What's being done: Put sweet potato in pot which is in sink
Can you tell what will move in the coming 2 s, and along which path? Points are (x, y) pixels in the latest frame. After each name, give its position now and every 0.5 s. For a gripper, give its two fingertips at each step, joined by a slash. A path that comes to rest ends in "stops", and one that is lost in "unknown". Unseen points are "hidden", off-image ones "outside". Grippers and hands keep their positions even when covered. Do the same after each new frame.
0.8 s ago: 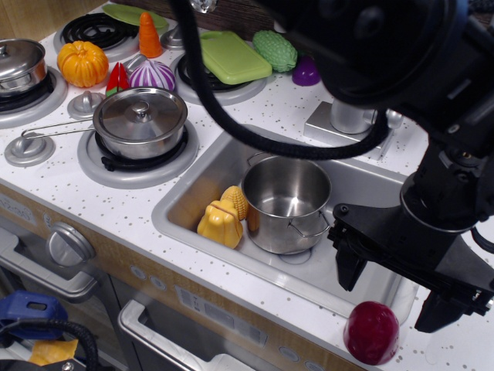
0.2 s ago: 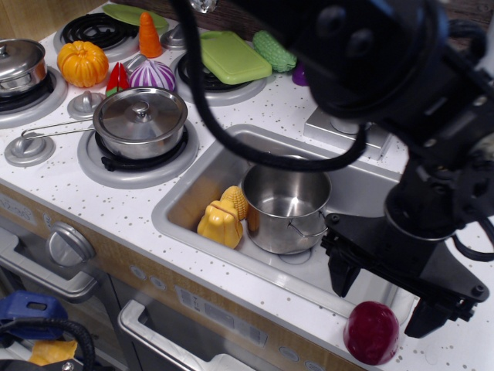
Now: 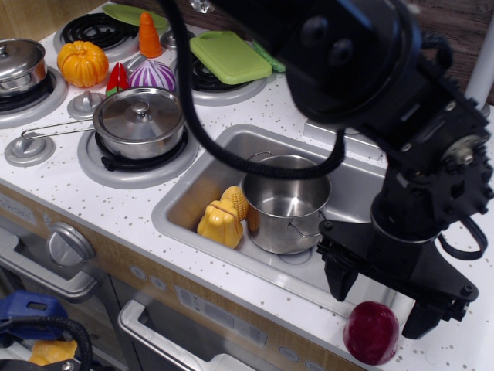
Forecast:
dark red sweet potato: (371, 333) (371, 333) (363, 310) (342, 252) (320, 195)
black robot gripper: (339, 299)/(410, 337) (338, 316)/(407, 350) (332, 302)/(396, 334) (315, 244)/(370, 276) (299, 186)/(344, 217)

